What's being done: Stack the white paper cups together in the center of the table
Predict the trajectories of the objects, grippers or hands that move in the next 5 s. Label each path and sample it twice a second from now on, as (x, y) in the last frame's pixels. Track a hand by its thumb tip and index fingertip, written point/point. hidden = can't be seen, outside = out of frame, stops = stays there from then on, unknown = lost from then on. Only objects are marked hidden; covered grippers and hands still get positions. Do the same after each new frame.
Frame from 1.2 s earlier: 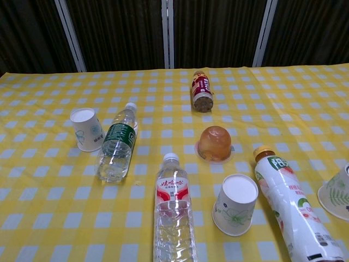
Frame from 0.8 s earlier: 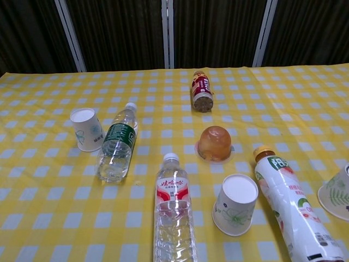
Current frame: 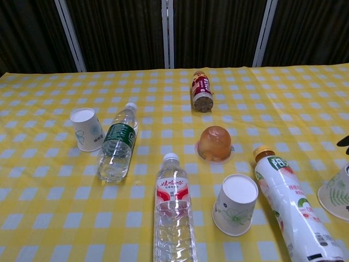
white paper cup with fern print: (342, 192) (342, 192) (338, 175) (305, 154) (243, 162) (250, 168) (249, 175) (238, 199) stops
left robot hand: outside outside outside outside outside outside outside outside outside (32, 125)/(65, 65) (59, 129)/(87, 84)
right robot hand: (348, 194)/(338, 145) (348, 191)/(339, 163) (348, 173)/(340, 150) (326, 152)/(301, 129) (269, 158)/(226, 139) (274, 164)/(233, 145) (272, 171)/(233, 152) (314, 173)/(240, 113) (348, 117)/(313, 52) outside outside

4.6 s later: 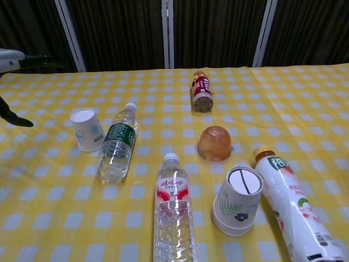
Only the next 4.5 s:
white paper cup with blue print: (87, 130) (88, 129) (86, 128) (90, 116) (141, 105) (224, 150) (243, 169) (238, 198) stops
left robot hand: (32, 125)/(65, 65) (66, 130)/(92, 89) (83, 132)/(101, 106) (85, 121)/(95, 101) (133, 111)/(149, 86) (216, 158)/(241, 130) (233, 179)/(263, 152) (223, 175)/(304, 113) (162, 122)/(206, 52) (11, 102)/(29, 23)

